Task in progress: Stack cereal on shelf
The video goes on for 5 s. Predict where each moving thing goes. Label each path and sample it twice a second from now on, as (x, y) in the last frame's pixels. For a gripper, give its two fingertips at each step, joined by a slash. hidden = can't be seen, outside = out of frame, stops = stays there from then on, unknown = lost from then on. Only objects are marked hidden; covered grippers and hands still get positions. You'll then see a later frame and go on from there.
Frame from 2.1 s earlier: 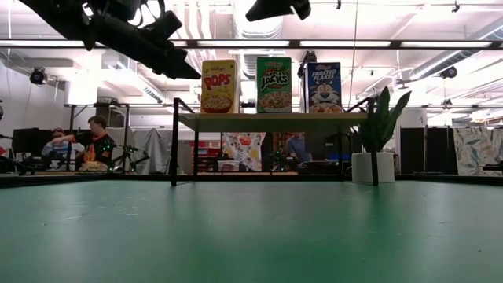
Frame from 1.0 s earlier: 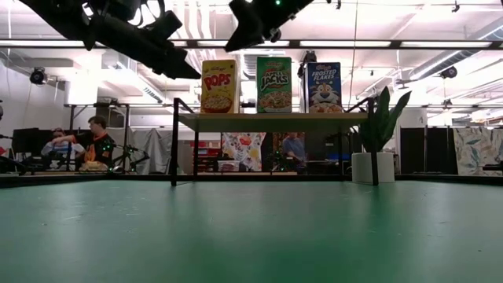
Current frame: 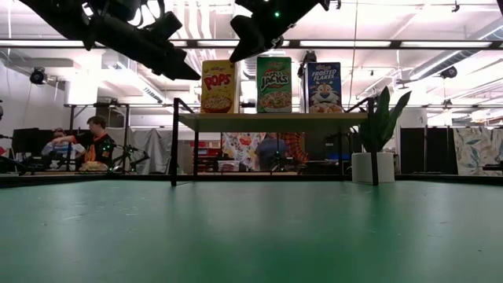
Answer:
robot's left gripper: (199, 77)/(199, 77) (199, 77)/(199, 77) (197, 80)/(197, 80) (204, 67)/(204, 67) (205, 80)/(205, 80) (205, 80)/(205, 80) (202, 81)/(202, 81) (192, 79)/(193, 79) stops
robot's right gripper: (232, 60)/(232, 60) (235, 61)/(235, 61) (235, 50)/(235, 50) (238, 41)/(238, 41) (239, 43)/(239, 43) (239, 43)/(239, 43) (243, 50)/(243, 50) (229, 55)/(229, 55) (232, 61)/(232, 61) (234, 61)/(234, 61) (235, 52)/(235, 52)

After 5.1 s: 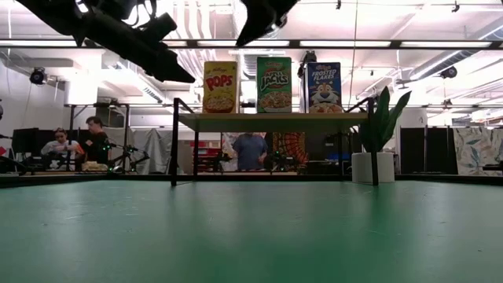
robot's left gripper: (194, 80)/(194, 80) (180, 51)/(180, 51) (151, 39)/(151, 39) (133, 43)/(133, 43) (127, 51)/(127, 51) (128, 53)/(128, 53) (134, 63)/(134, 63) stops
robot's right gripper: (238, 46)/(238, 46) (275, 38)/(275, 38) (329, 26)/(329, 26) (368, 28)/(368, 28) (394, 24)/(394, 24) (394, 57)/(394, 57) (390, 71)/(390, 71) stops

